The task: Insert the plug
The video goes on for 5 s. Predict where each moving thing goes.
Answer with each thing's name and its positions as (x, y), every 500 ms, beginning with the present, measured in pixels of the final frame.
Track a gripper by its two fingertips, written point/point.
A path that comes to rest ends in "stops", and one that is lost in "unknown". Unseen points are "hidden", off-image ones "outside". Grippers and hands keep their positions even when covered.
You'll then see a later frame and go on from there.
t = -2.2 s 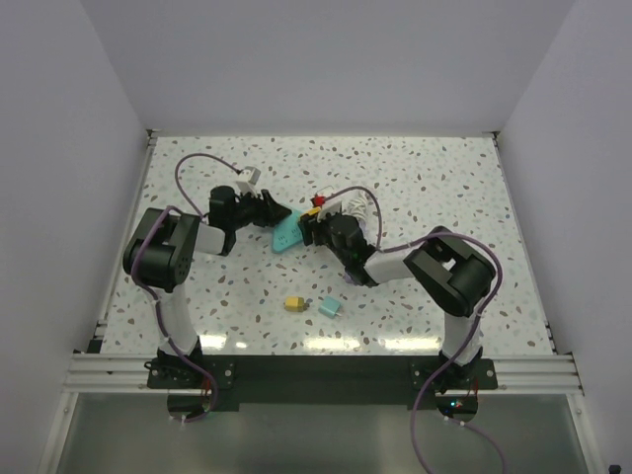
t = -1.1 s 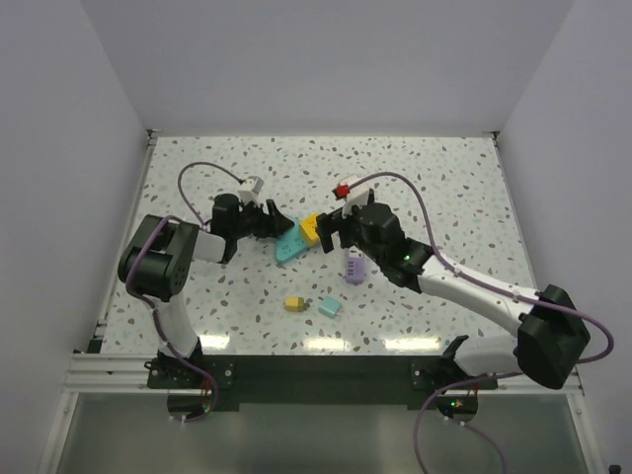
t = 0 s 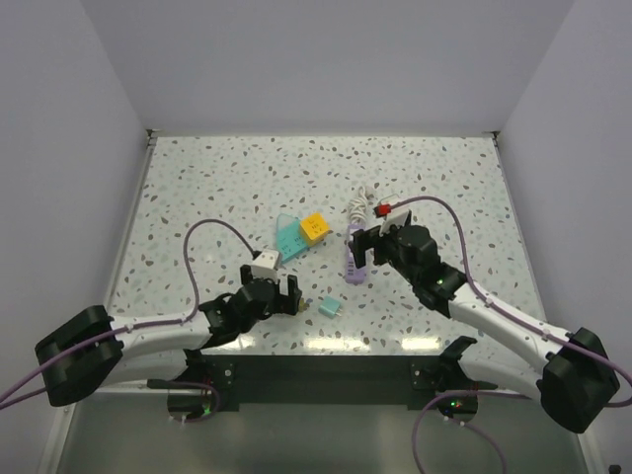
small yellow plug: (295, 304) hidden hidden (305, 284) (318, 259) (324, 248) (329, 243) (317, 242) (294, 243) (285, 241) (283, 236)
robot's left gripper: (270, 284)/(300, 291) (278, 290)/(308, 298) (282, 297)/(309, 306) (296, 299)/(304, 303) (317, 259)/(325, 265) (321, 250)/(330, 257) (310, 243)/(339, 266) (252, 238)/(285, 246) (240, 237)/(270, 236) (245, 231)/(274, 231) (244, 231)/(272, 231)
robot's right gripper: (349, 242)/(380, 228) (351, 242)/(382, 228) (349, 244)/(379, 229) (343, 247)/(371, 231) (321, 254)/(342, 240) (318, 252)/(329, 243) (321, 248)/(331, 241) (315, 236)/(326, 226) (285, 251)/(295, 239) (278, 243)/(288, 232) (276, 239)/(288, 228)

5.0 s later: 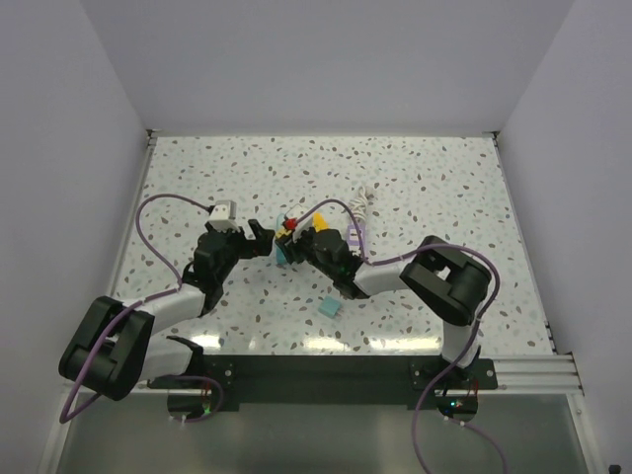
teal triangular power socket: (293, 239) (293, 239) (293, 239) (293, 239) (292, 238) (292, 238) (289, 236) (283, 233) (278, 231) stops
large yellow cube adapter: (315, 228) (315, 228) (315, 228) (315, 226) (315, 226) (314, 225) (311, 223) (304, 220) (298, 217) stops
robot's left gripper: (244, 231)/(272, 231) (243, 232)/(271, 231) (240, 231)/(269, 230) (238, 230)/(267, 228) (236, 228)/(265, 226) (235, 227)/(264, 225) (235, 227)/(264, 225) (235, 226)/(263, 225) (241, 214)/(267, 211) (251, 211)/(272, 208) (264, 203)/(267, 203)
robot's right gripper: (276, 239)/(288, 228) (277, 238)/(289, 228) (279, 241)/(291, 232) (279, 245)/(291, 235) (278, 245)/(290, 236) (277, 245)/(289, 236) (277, 248)/(289, 240) (269, 245)/(281, 236) stops

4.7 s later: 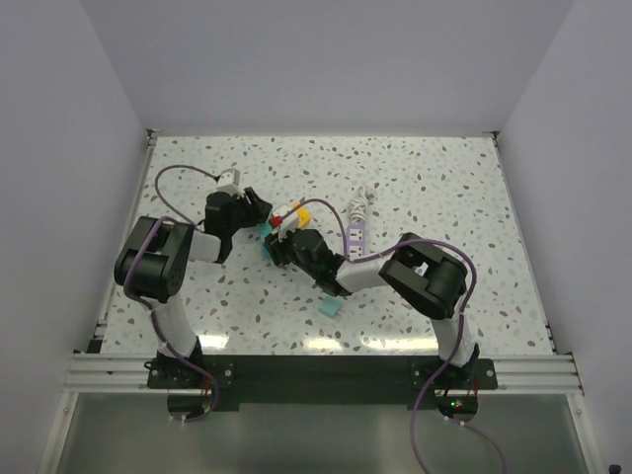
robot's left gripper: (259, 207)/(271, 205) (265, 202)/(267, 202) (266, 200)/(267, 199) (265, 200)/(266, 200) (259, 207)/(273, 206) (235, 189)/(262, 186) (225, 195)/(254, 192) (262, 231)/(292, 237) (303, 283)/(329, 303) (312, 293)/(336, 315) (315, 296)/(338, 316)
robot's right gripper: (266, 245)/(277, 236) (266, 244)/(277, 235) (264, 241)/(275, 233) (262, 241)/(274, 232) (263, 240)/(275, 232) (267, 241)/(279, 233) (275, 253)/(296, 236) (318, 240)/(345, 225) (361, 230)/(391, 225) stops

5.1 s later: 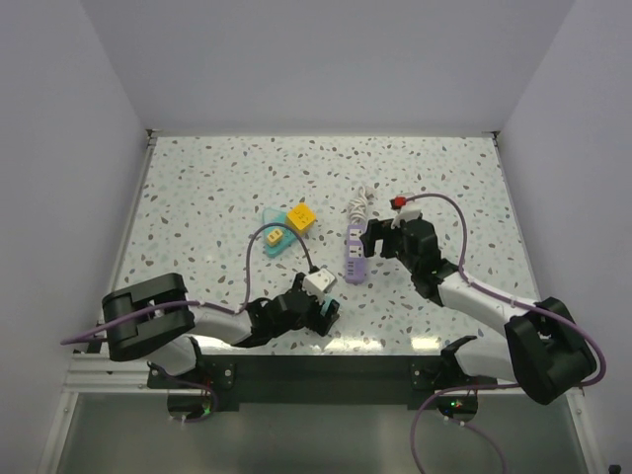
small teal plug: (328, 307) (327, 302) (326, 284) (324, 266) (324, 262) (329, 254) (341, 247) (347, 242) stops
robot's left gripper: (318, 296)/(339, 314) (321, 296)/(333, 308) (317, 262)/(328, 277) (317, 260)/(327, 276) (317, 257)/(327, 273) (304, 236)/(329, 265) (334, 243)/(357, 269) (345, 245)/(368, 265) (352, 245)/(362, 252) (349, 243)/(359, 251) (346, 244)/(354, 254)
robot's right gripper: (362, 235)/(391, 230) (354, 241)/(381, 233) (330, 254)/(345, 240) (325, 261)/(330, 249) (320, 258)/(322, 253) (330, 244)/(333, 238) (343, 241)/(349, 236) (348, 236)/(355, 231) (350, 235)/(357, 230) (348, 235)/(355, 230) (341, 244)/(355, 234)

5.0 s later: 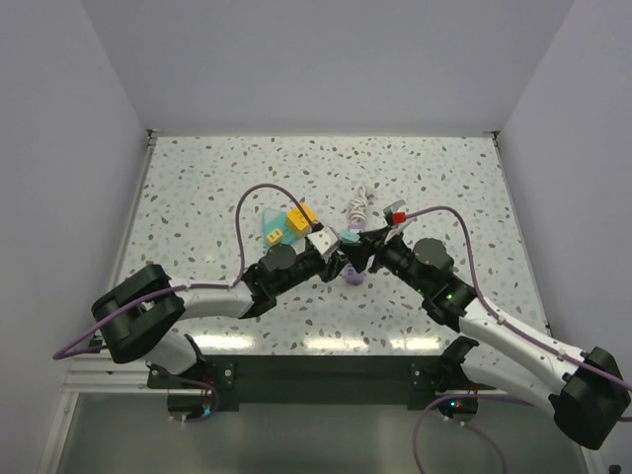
small teal plug: (350, 239) hidden (346, 268) (333, 300) (331, 317) (331, 316) (330, 312) (331, 290) (331, 268) (332, 255) (331, 250)
robot's left gripper: (346, 245)/(354, 255) (343, 251)/(350, 262) (342, 256)/(342, 256) (339, 259)/(344, 267) (329, 286)/(335, 305) (331, 298)/(334, 326) (332, 305)/(334, 329) (333, 291)/(336, 307) (334, 255)/(340, 272) (334, 243)/(342, 260) (333, 240)/(341, 257)
robot's right gripper: (340, 244)/(355, 234) (338, 247)/(352, 237) (341, 249)/(358, 238) (347, 244)/(364, 234) (351, 243)/(369, 233) (349, 243)/(366, 233) (348, 243)/(366, 233) (349, 242)/(366, 232) (335, 252)/(348, 239) (329, 258)/(340, 245) (328, 251)/(333, 246)

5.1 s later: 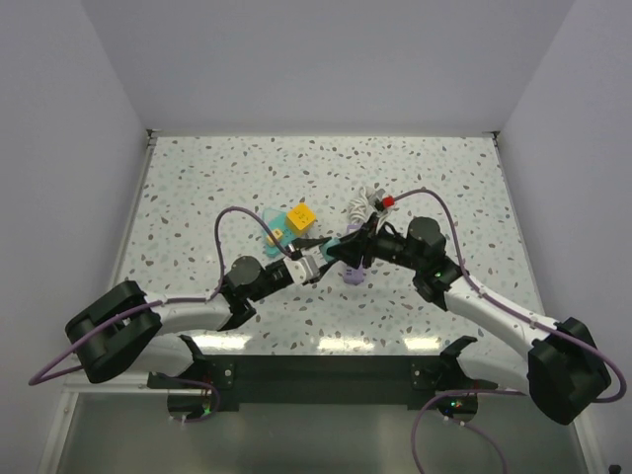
small teal plug: (330, 249) (340, 238) (354, 222) hidden hidden hidden hidden hidden hidden hidden hidden
robot's left gripper: (332, 238)/(340, 255) (324, 227)/(344, 261) (296, 225)/(322, 249) (273, 224)/(300, 239) (274, 226)/(301, 240) (276, 229)/(302, 242) stops
robot's right gripper: (327, 250)/(332, 244) (339, 238)/(346, 232) (350, 218)/(360, 215) (356, 220)/(366, 218) (357, 223)/(367, 221) (360, 223)/(370, 222) (358, 226)/(368, 224) stops

